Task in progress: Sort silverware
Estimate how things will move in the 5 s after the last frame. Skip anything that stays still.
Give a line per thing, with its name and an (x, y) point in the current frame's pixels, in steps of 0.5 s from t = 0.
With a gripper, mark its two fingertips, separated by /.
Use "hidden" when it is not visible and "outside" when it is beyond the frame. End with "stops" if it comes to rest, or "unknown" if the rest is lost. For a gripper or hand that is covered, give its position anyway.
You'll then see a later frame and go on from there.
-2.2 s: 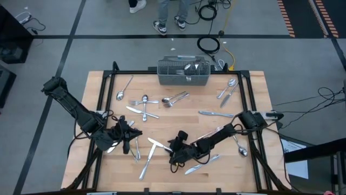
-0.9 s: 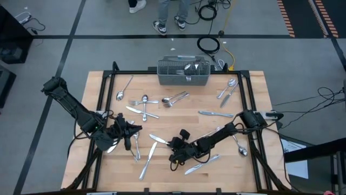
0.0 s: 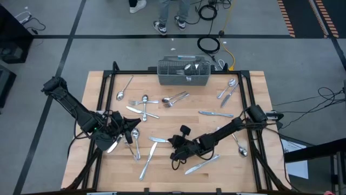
robot's left gripper: (141, 120)/(141, 120) (141, 121)/(142, 121) (141, 121)/(142, 121) (143, 120)/(143, 121) (149, 133)/(150, 134) (149, 137)/(151, 138) (147, 137)/(150, 137) (146, 143)/(149, 143) (147, 140)/(150, 139) (147, 141)/(150, 140) (147, 145)/(149, 144)
robot's right gripper: (168, 139)/(168, 139) (181, 145)/(182, 143) (182, 144)/(182, 142) (183, 144)/(184, 142) (184, 143)/(185, 142) (186, 143)/(186, 142) (186, 141)/(187, 141) stops

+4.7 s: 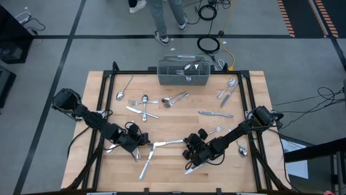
silver table knife: (165, 143) (165, 140) (165, 140) (165, 140) (165, 139) (165, 138) (165, 136) (165, 136) (164, 138) (164, 141) (163, 143)
robot's left gripper: (147, 143)/(150, 143) (147, 142)/(149, 141) (146, 139)/(149, 139) (147, 139)/(150, 139) (148, 137)/(150, 136) (149, 134)/(149, 134) (150, 134)/(150, 134) (151, 133)/(151, 133) (150, 130)/(150, 129) (148, 133)/(150, 133) (141, 135)/(144, 135)

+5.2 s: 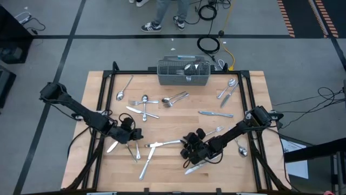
robot's left gripper: (141, 137)/(143, 137) (141, 139)/(143, 138) (141, 137)/(144, 136) (139, 142)/(142, 142) (141, 143)/(144, 143) (142, 142)/(144, 141) (144, 136)/(145, 135) (144, 132)/(146, 131) stops
robot's right gripper: (182, 139)/(184, 137) (181, 139)/(184, 137) (179, 141)/(181, 139) (179, 140)/(181, 139) (179, 140)/(181, 138) (180, 139)/(180, 139) (179, 140)/(179, 140) (176, 143)/(176, 143) (168, 148)/(168, 148) (159, 144)/(159, 144) (156, 146)/(156, 146)

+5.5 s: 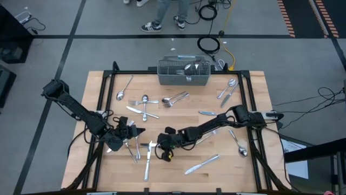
robot's right gripper: (158, 147)/(158, 147) (159, 141)/(159, 141) (163, 148)/(163, 148) (169, 146)/(169, 146) (173, 146)/(173, 146) stops

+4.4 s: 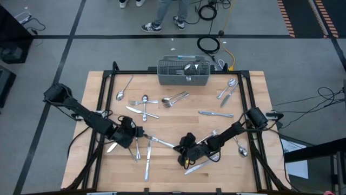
robot's left gripper: (142, 131)/(144, 131) (142, 134)/(145, 134) (143, 130)/(146, 129) (143, 135)/(147, 135) (137, 136)/(141, 136) (137, 139)/(141, 139) (141, 142)/(145, 143) (137, 138)/(141, 139) (138, 135)/(142, 136) (140, 133)/(144, 133) (141, 131)/(144, 131)

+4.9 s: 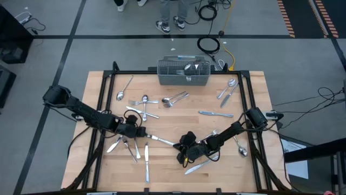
robot's left gripper: (140, 132)/(144, 132) (142, 129)/(144, 129) (144, 130)/(145, 130) (145, 131)/(146, 131) (147, 131)/(147, 131) (147, 131)/(147, 131) (150, 131)/(150, 131) stops
robot's right gripper: (175, 146)/(175, 146) (175, 146)/(175, 146) (175, 146)/(175, 146) (175, 147)/(175, 147) (173, 148)/(173, 148) (169, 148)/(170, 144) (167, 142)/(168, 138) stops

